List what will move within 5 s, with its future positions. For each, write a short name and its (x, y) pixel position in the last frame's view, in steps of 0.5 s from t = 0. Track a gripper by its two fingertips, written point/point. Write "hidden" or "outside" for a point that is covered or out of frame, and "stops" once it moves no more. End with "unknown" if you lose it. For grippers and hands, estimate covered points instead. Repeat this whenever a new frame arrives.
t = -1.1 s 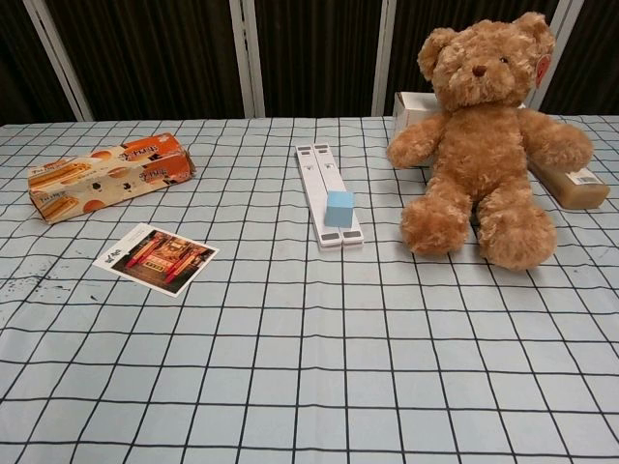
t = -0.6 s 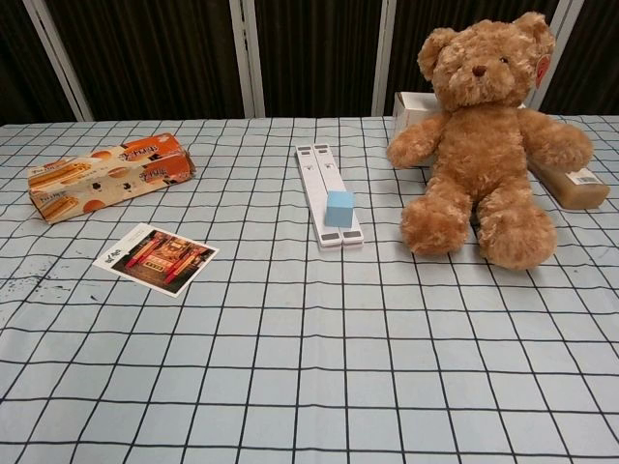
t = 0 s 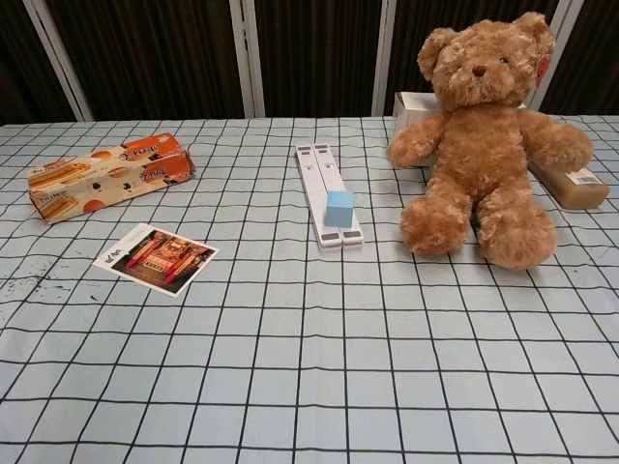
black gripper with orange tips: outside outside (574, 155)/(572, 121) (555, 157)/(556, 126) (558, 153)/(562, 131) (555, 160)/(559, 138) (547, 148)/(552, 127) (547, 150)/(551, 129) (554, 158)/(558, 135) stops

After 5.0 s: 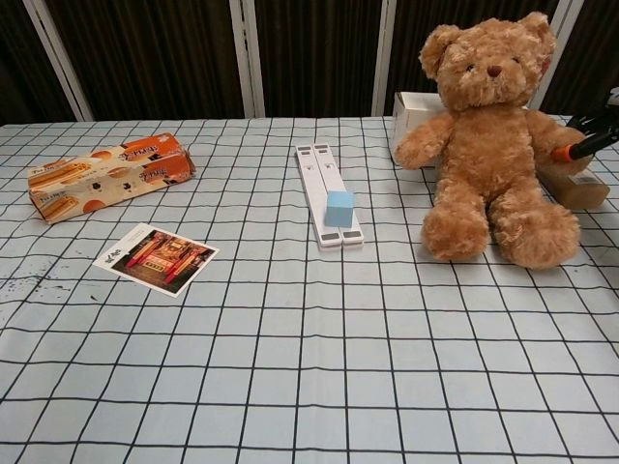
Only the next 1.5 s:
black gripper with orange tips: (552, 155)/(557, 133) (580, 183)/(572, 137) outside outside

